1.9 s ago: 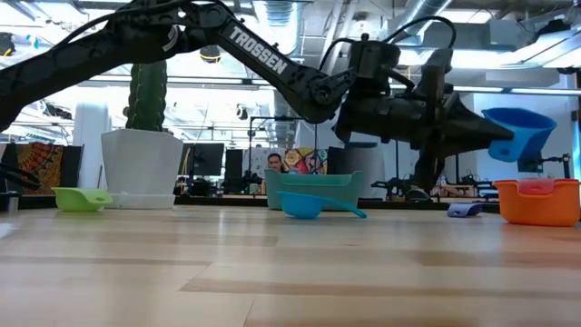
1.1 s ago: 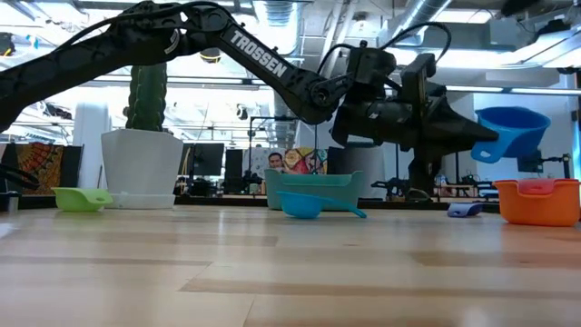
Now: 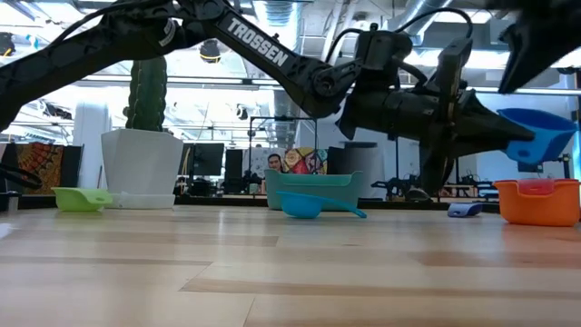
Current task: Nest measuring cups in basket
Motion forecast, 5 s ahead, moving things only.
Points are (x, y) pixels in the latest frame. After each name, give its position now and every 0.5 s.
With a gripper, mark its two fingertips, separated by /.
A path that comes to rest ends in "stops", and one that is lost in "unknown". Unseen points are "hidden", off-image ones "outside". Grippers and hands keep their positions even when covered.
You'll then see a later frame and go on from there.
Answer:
large blue measuring cup: (536, 134) (535, 132) (535, 134) (536, 135) (534, 147) (529, 165) (530, 175) (532, 165) (532, 180) (532, 192) (532, 194)
robot's left gripper: (540, 132)/(540, 132) (535, 128)/(535, 128) (532, 126)/(532, 126) (536, 135)/(536, 135) (532, 132)/(532, 132) (535, 161)/(535, 161) (540, 147)/(540, 144) (542, 149)/(547, 125) (550, 145)/(555, 113) (540, 158)/(549, 135) (525, 116)/(533, 105)
robot's right gripper: (507, 94)/(501, 94) (513, 112)/(505, 110) (510, 116)/(509, 115) (515, 117)/(513, 116) (516, 120)/(513, 119) (493, 77)/(493, 80) (496, 74)/(495, 77) (496, 75)/(495, 77) (515, 75)/(515, 77) (543, 91)/(541, 94) outside

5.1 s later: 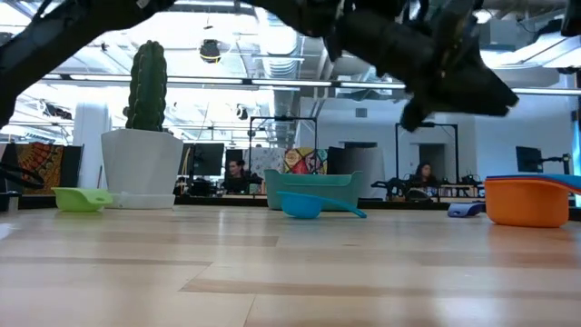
yellow measuring cup: hidden hidden hidden hidden hidden hidden (519, 117) (421, 107) (389, 103) (361, 74) (381, 70)
robot's left gripper: (515, 107)/(522, 99) (414, 56)/(414, 56) (351, 74)/(351, 73) (374, 84)/(376, 79) (378, 98)/(387, 82) (374, 108)/(382, 91) (370, 108)/(380, 92) (384, 79)/(396, 62) (382, 102)/(394, 89) (377, 105)/(388, 95) (394, 88)/(394, 88)
robot's right gripper: outside outside outside outside outside outside (554, 160)/(556, 163) (413, 115)/(416, 118) (386, 98)/(389, 101) (374, 80)/(375, 81) (402, 74)/(411, 82)

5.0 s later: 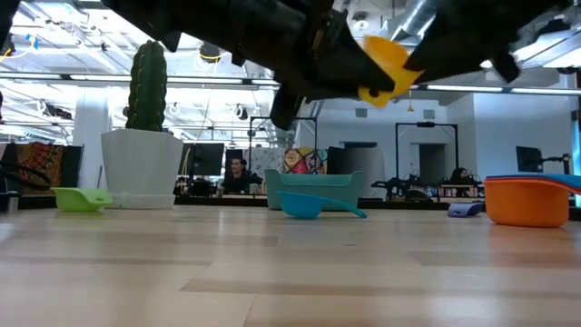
yellow measuring cup: (381, 70) (440, 76) (499, 82) (523, 119) (532, 151) (532, 167) (536, 173) (536, 182) stops
robot's left gripper: (394, 88)/(394, 88) (480, 72)/(480, 72) (543, 73)/(543, 73) outside (579, 149)/(579, 149) (577, 151)/(579, 144) outside outside (467, 129)/(512, 110) (335, 132)/(359, 119) (301, 130)/(322, 120)
robot's right gripper: (402, 74)/(411, 82) outside/(475, 2) outside outside outside outside outside/(500, 7) (517, 50)/(514, 67) (532, 124)/(528, 128) (513, 141)/(505, 142) (572, 195)/(551, 193)

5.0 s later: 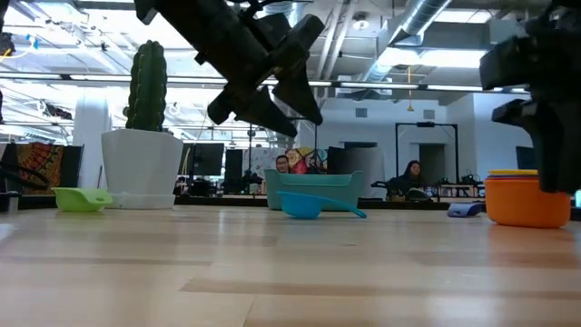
large blue measuring cup: (533, 193) (529, 193) (530, 193) (532, 193) (532, 193) (530, 192) (529, 192) (528, 192) (527, 192) (519, 192) (511, 192)
orange measuring cup: (529, 203) (525, 203) (526, 203) (528, 203) (528, 203) (526, 202) (524, 202) (523, 202) (522, 203) (514, 202) (507, 202)
red measuring cup: (532, 197) (527, 196) (529, 196) (531, 196) (531, 196) (529, 196) (527, 195) (526, 196) (525, 196) (518, 196) (510, 196)
yellow measuring cup: (533, 183) (532, 183) (532, 183) (533, 183) (533, 183) (531, 182) (530, 182) (528, 183) (527, 183) (521, 184) (514, 184)
robot's left gripper: (301, 130)/(322, 120) (300, 132)/(321, 122) (301, 129)/(322, 120) (301, 127)/(322, 116) (299, 127)/(321, 116) (299, 127)/(320, 117) (299, 127)/(321, 116) (254, 106)/(273, 99) (248, 121)/(266, 117) (236, 143)/(255, 141) (231, 141)/(249, 140)
robot's right gripper: (572, 195)/(551, 193) outside (556, 151)/(541, 153) outside outside/(577, 145) outside outside (532, 141)/(531, 139) (529, 167)/(530, 165) (551, 181)/(552, 180) (553, 186)/(553, 186)

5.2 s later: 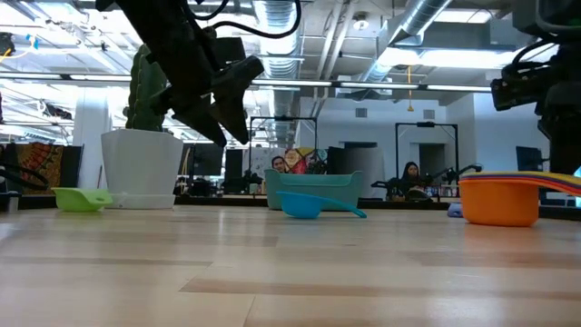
green measuring cup: (82, 199) (82, 199) (82, 199) (82, 199) (80, 199) (79, 199) (78, 199) (79, 199) (79, 199) (79, 199) (134, 190)
robot's left gripper: (231, 141)/(249, 140) (189, 148)/(206, 151) (112, 169)/(132, 163) (65, 193)/(87, 190) (91, 198)/(118, 188) (106, 195)/(124, 188) (117, 174)/(128, 172) (85, 178)/(88, 179) (82, 178)/(95, 183) (78, 190)/(83, 193) (126, 188)/(126, 188)
robot's right gripper: (558, 186)/(558, 185) (565, 178)/(565, 178) (548, 151)/(548, 154) (542, 150)/(543, 152) (544, 150)/(544, 153) (544, 150)/(544, 153) (548, 151)/(548, 154) (547, 151)/(547, 153) (552, 148)/(551, 151) (556, 147)/(555, 151) (546, 138)/(545, 143)

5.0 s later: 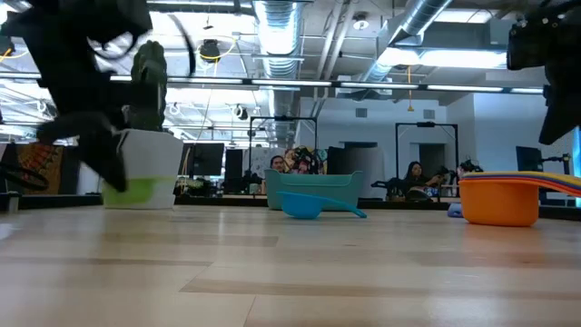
green measuring cup: (134, 190) (258, 141) (370, 94) (371, 98) (373, 95) (377, 78) (384, 54) (404, 12) (407, 0) hidden (392, 0)
robot's left gripper: (126, 188)/(126, 188) (231, 148)/(231, 148) (335, 106)/(335, 107) (339, 109)/(339, 109) (343, 108)/(342, 109) (332, 113)/(345, 111) (381, 53)/(396, 34) (376, 19)/(381, 2) (386, 3)/outside outside outside
robot's right gripper: (546, 138)/(545, 143) (458, 72)/(458, 86) (414, 67)/(412, 97) (397, 82)/(396, 105) (391, 84)/(391, 86) (391, 87)/(391, 88) (400, 49)/(400, 50) (434, 4)/(434, 4) outside outside outside

